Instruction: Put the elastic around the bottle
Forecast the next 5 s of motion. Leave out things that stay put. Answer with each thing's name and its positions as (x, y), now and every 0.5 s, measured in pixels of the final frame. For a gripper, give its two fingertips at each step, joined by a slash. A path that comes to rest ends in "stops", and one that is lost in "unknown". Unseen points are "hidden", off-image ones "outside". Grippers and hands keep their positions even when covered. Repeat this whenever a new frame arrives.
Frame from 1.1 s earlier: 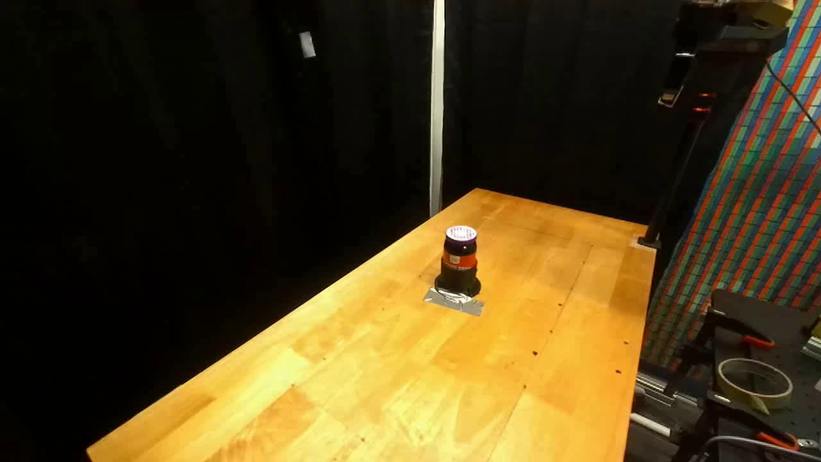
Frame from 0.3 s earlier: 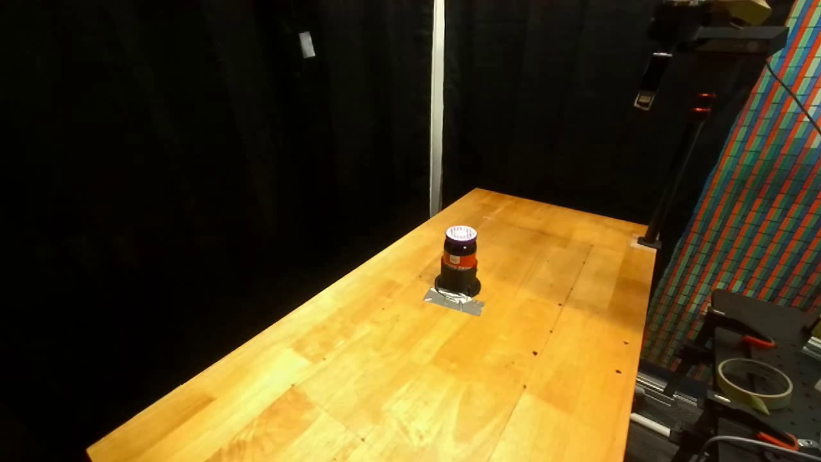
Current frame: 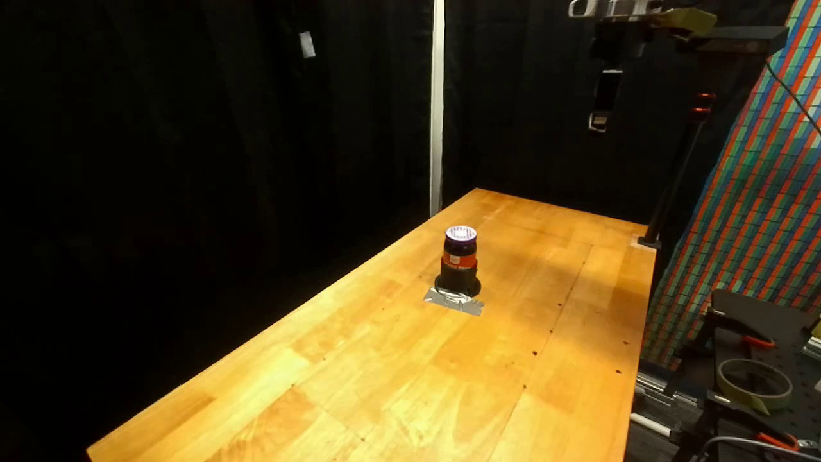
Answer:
thin elastic band: (598, 124) (539, 172) (497, 203) (468, 215) (455, 223) (455, 227) (455, 232) (461, 236) (466, 241) stops
gripper: (596, 123)/(596, 136) (544, 166)/(538, 183) (507, 196)/(496, 213) (474, 205)/(461, 222) (460, 219)/(445, 234) (458, 228)/(442, 244) (460, 234)/(445, 249) (467, 228)/(452, 244) (483, 239)/(473, 255) (484, 244)/(476, 261) (481, 250)/(474, 265)

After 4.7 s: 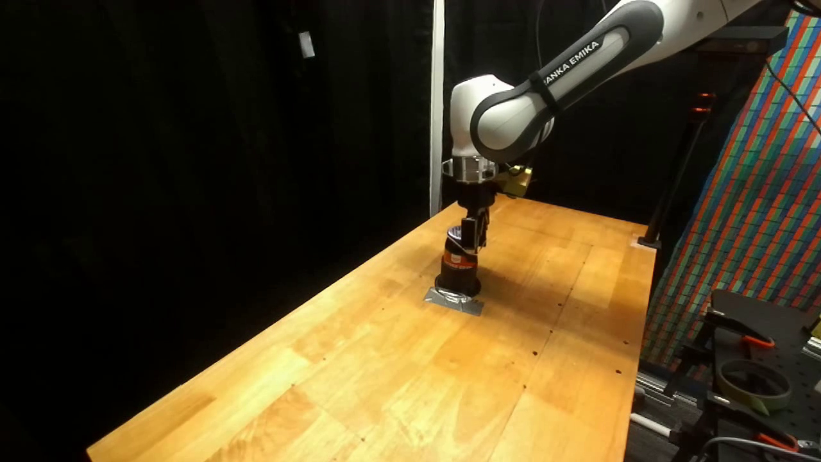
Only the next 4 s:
gripper: (482, 246)/(474, 262) (484, 255)/(480, 266) (493, 257)/(493, 258) (492, 245)/(491, 247) (485, 239)/(484, 240) (492, 238)/(492, 239) (500, 241)/(500, 241) (497, 226)/(497, 227) (496, 226)/(496, 226)

